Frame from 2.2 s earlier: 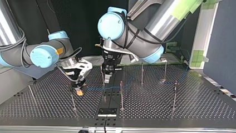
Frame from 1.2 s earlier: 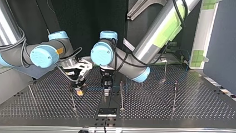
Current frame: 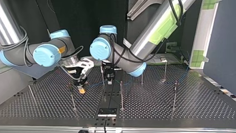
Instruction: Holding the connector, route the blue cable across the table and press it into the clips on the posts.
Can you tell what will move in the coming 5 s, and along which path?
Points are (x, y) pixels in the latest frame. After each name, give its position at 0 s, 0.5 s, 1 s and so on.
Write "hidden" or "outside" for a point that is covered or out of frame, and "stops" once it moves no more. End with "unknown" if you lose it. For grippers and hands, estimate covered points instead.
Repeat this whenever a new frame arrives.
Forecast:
blue cable with connector: (131, 79) (130, 80) (129, 81) (127, 78) (127, 76) (126, 77) (125, 77) (123, 76) (121, 76) (119, 76) (117, 75)
robot's left gripper: (110, 84) (111, 78) (112, 71) (114, 64) (114, 60) (111, 68) (113, 71) (116, 77) (116, 75) (110, 71) (103, 60)
robot's right gripper: (85, 88) (85, 80) (87, 74) (88, 68) (89, 60) (86, 62) (84, 63) (79, 67) (77, 69) (77, 69) (75, 70)

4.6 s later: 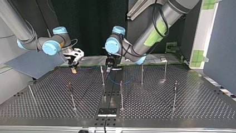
blue cable with connector: (118, 76) (117, 75) (116, 75) (116, 75) (116, 75) (116, 75) (116, 76) (116, 76) (115, 76) (114, 76) (112, 76)
robot's left gripper: (109, 69) (102, 59) (90, 57) (91, 61) (89, 66) (93, 71) (90, 74) (92, 74) (91, 73) (91, 74) (88, 73)
robot's right gripper: (77, 69) (74, 70) (71, 71) (72, 71) (71, 71) (71, 71) (71, 71) (71, 71) (71, 72) (63, 77) (57, 80)

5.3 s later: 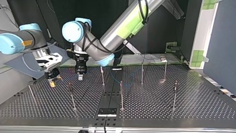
blue cable with connector: (112, 76) (111, 77) (110, 77) (106, 79) (103, 80) stops
robot's left gripper: (81, 79) (85, 84) (85, 87) (91, 93) stops
robot's right gripper: (57, 82) (54, 85) (52, 87) (48, 90) (46, 92) (46, 92) (48, 91) (45, 91) (47, 91) stops

